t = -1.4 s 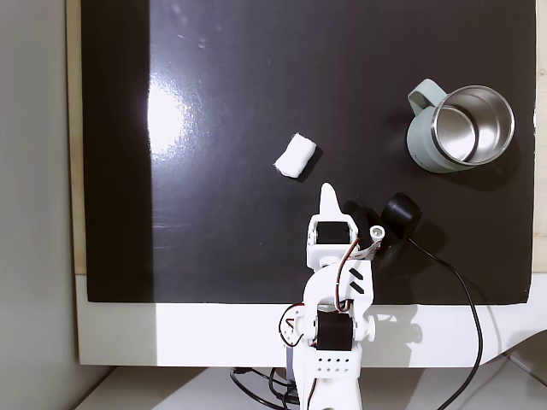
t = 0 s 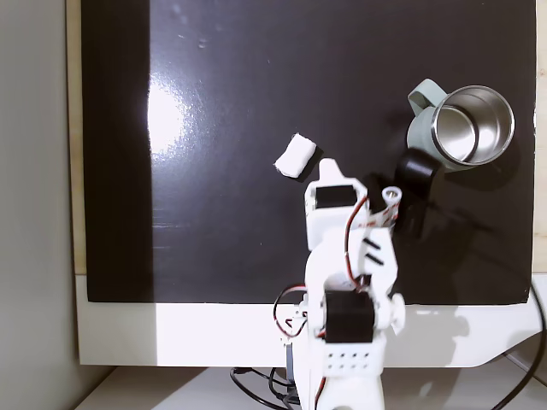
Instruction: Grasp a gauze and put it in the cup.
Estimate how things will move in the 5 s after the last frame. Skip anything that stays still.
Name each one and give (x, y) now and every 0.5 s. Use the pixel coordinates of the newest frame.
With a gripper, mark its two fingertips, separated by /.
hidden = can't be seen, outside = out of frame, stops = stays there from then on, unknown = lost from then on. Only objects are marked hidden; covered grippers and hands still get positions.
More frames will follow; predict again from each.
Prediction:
white gauze roll: (296, 155) (296, 155) (296, 155) (296, 155) (296, 155) hidden hidden hidden hidden (472, 138) (479, 129)
gripper: (328, 159)/(328, 159) (341, 155)/(336, 141) (338, 166)/(311, 135) (323, 163)/(296, 136) (314, 166)/(291, 144) (310, 164)/(306, 160) (310, 158)/(306, 154) (315, 140)/(310, 134) (400, 130)/(398, 122) (490, 145)/(492, 137) (500, 137)/(502, 129)

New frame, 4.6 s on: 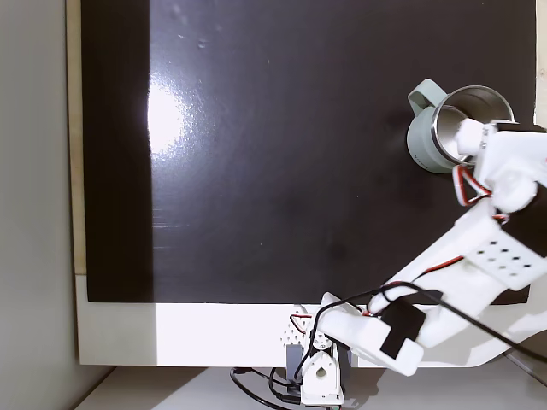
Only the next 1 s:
white gauze roll: (472, 138) (480, 126) (482, 123)
gripper: (495, 145)/(497, 137) (501, 134)/(503, 127) (503, 132)/(507, 119)

